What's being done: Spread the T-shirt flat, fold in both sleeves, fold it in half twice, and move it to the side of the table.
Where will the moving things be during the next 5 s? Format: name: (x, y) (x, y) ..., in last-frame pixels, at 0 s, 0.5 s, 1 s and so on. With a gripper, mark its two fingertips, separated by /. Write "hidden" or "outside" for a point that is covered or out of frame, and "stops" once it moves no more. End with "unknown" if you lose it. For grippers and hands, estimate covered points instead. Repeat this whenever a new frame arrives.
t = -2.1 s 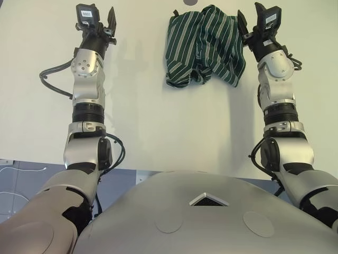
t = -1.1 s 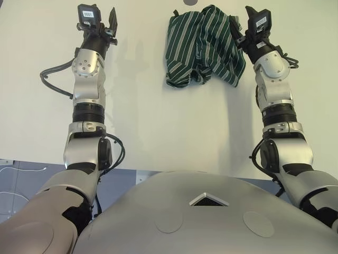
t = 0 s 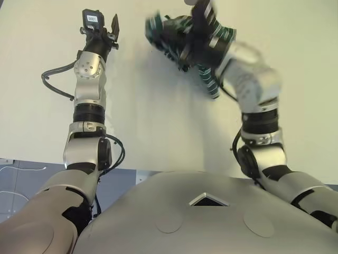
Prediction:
green striped T-shirt: (192, 45) (209, 58) (227, 71) (186, 77) (186, 77) (188, 75) (203, 45) (184, 16) (193, 10) (186, 61) (190, 113)
left gripper: (98, 11)/(116, 14) (132, 27)/(147, 37) (166, 44)/(177, 60) (148, 95)/(152, 113) (150, 101)/(151, 105) (148, 92)/(148, 95) (133, 2)/(134, 6) outside outside outside (139, 127)/(139, 139)
right gripper: (154, 35)/(156, 31) (193, 61)/(194, 57) (231, 86)/(232, 83) (198, 69)/(204, 51) (248, 97)/(255, 79) (242, 91)/(242, 87) (280, 0)/(280, 0) outside outside outside (231, 128)/(232, 117)

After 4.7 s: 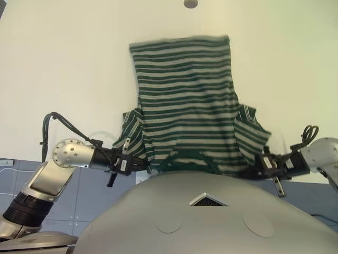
green striped T-shirt: (189, 112) (191, 113) (194, 68) (195, 69) (195, 70) (195, 70) (194, 69) stops
left gripper: (150, 163)/(150, 167) (132, 103)/(131, 120) (143, 0)/(155, 0) (131, 68)/(143, 69) (128, 108)/(137, 109) (136, 102)/(140, 103) (160, 95)/(162, 97) (182, 87)/(185, 89) (150, 86)/(163, 94) (152, 88)/(168, 103) (183, 104)/(196, 119)
right gripper: (238, 176)/(237, 173) (226, 96)/(229, 80) (216, 22)/(228, 10) (256, 65)/(267, 61) (276, 88)/(286, 90) (269, 84)/(276, 84) (262, 78)/(266, 77) (237, 88)/(241, 84) (223, 88)/(232, 78) (222, 89)/(233, 78) (217, 91)/(227, 79)

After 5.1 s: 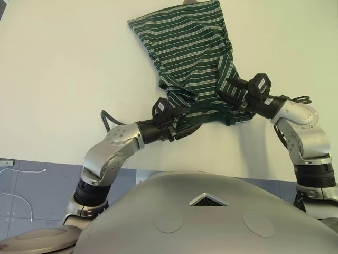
green striped T-shirt: (192, 67) (192, 67) (192, 67) (191, 69) (188, 77) (186, 82) stops
left gripper: (190, 108)/(202, 123) (169, 117)/(173, 141) (165, 117)/(166, 133) (169, 103)/(169, 107) (165, 74)/(166, 78) (161, 52)/(163, 57) (155, 58)/(157, 65) (149, 64)/(152, 74) (147, 67)/(149, 79) (155, 64)/(156, 73) (164, 63)/(165, 69)
right gripper: (216, 92)/(226, 79) (238, 115)/(242, 92) (247, 118)/(247, 103) (243, 103)/(243, 100) (237, 79)/(237, 75) (226, 60)/(227, 55) (201, 65)/(203, 58) (175, 69)/(180, 61) (158, 68)/(162, 61) (149, 60)/(152, 57) (142, 57)/(145, 52)

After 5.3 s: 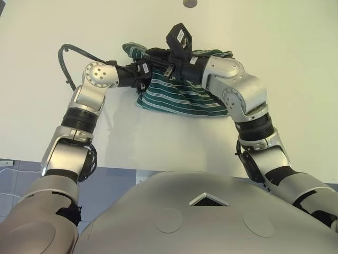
green striped T-shirt: (185, 81) (187, 84) (188, 86) (190, 88) (194, 95) (198, 102) (199, 95) (197, 72) (197, 73) (198, 73) (200, 73)
left gripper: (164, 65)/(165, 71) (159, 70)/(160, 85) (154, 74)/(156, 99) (148, 79)/(151, 113) (131, 58)/(143, 92) (113, 36)/(135, 71) (119, 32)/(141, 70) (154, 61)/(162, 99) (158, 97)/(155, 119) (160, 99)/(158, 108) (157, 85)/(159, 89)
right gripper: (143, 57)/(146, 51) (168, 60)/(172, 53) (194, 63)/(199, 55) (220, 67)/(226, 57) (222, 76)/(226, 61) (223, 85)/(226, 64) (210, 61)/(215, 44) (190, 30)/(200, 24) (208, 123)/(213, 100) (204, 121)/(209, 107) (203, 109)/(206, 104)

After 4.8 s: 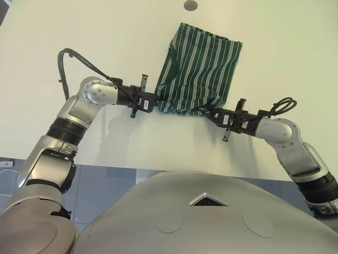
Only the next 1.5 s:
green striped T-shirt: (199, 72) (202, 73) (205, 73) (208, 74)
left gripper: (161, 98)/(161, 102) (150, 66)/(155, 68) (138, 33)/(150, 34) (127, 0)/(145, 0)
right gripper: (205, 114)/(208, 110) (200, 102)/(204, 95) (195, 90)/(200, 80) (190, 78)/(196, 66)

